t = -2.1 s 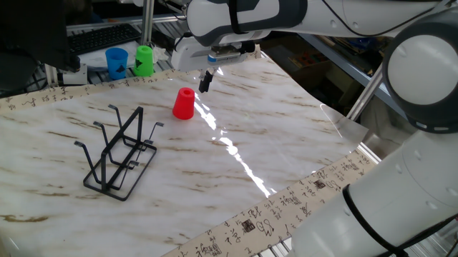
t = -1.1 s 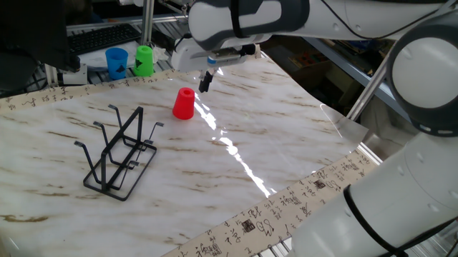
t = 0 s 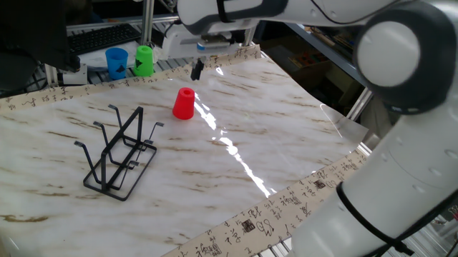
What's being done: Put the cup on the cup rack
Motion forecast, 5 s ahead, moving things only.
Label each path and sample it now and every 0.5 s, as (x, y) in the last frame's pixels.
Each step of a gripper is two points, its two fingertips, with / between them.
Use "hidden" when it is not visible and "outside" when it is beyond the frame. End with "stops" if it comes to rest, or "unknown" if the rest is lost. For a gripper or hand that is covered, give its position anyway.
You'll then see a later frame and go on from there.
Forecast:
gripper: (195, 80)/(195, 80) (192, 74)/(192, 74) (193, 72)/(193, 72) (193, 73)/(193, 73) (193, 73)/(193, 73) (193, 73)/(193, 73) (193, 74)/(193, 74) (192, 82)/(192, 82) (189, 90)/(189, 90) stops

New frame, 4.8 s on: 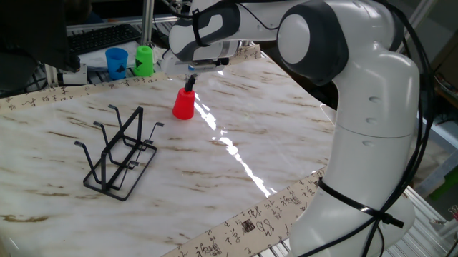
gripper: (188, 91)/(188, 91) (188, 91)/(188, 91) (188, 91)/(188, 91) (192, 91)/(183, 92) (198, 93)/(176, 96) (198, 95)/(176, 98) (197, 96)/(175, 99) (197, 96)/(175, 99) (197, 96)/(175, 99) (197, 96)/(175, 99) (193, 96)/(179, 98)

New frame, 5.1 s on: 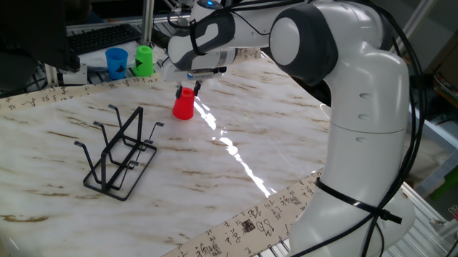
red plastic cup: (184, 104) (184, 97) (180, 90) (169, 89) (162, 86) (162, 88) (165, 90) (165, 89) (164, 88) (164, 90) (159, 102)
gripper: (193, 96)/(179, 98) (194, 88)/(180, 89) (192, 83)/(178, 82) (184, 82)/(168, 81) (174, 77)/(156, 74) (175, 78)/(156, 75) (178, 80)/(159, 77) (178, 81)/(159, 77) (177, 80)/(159, 76) (177, 79)/(158, 77) (176, 89)/(156, 86)

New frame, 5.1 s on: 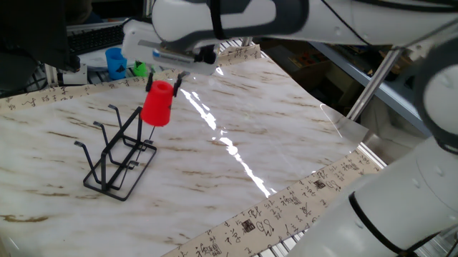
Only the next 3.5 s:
red plastic cup: (157, 104) (150, 115) (147, 125) (146, 129) (146, 130) (147, 131) (147, 135) (143, 154)
gripper: (171, 96)/(150, 92) (164, 107)/(143, 103) (161, 117)/(140, 113) (160, 120)/(139, 117) stops

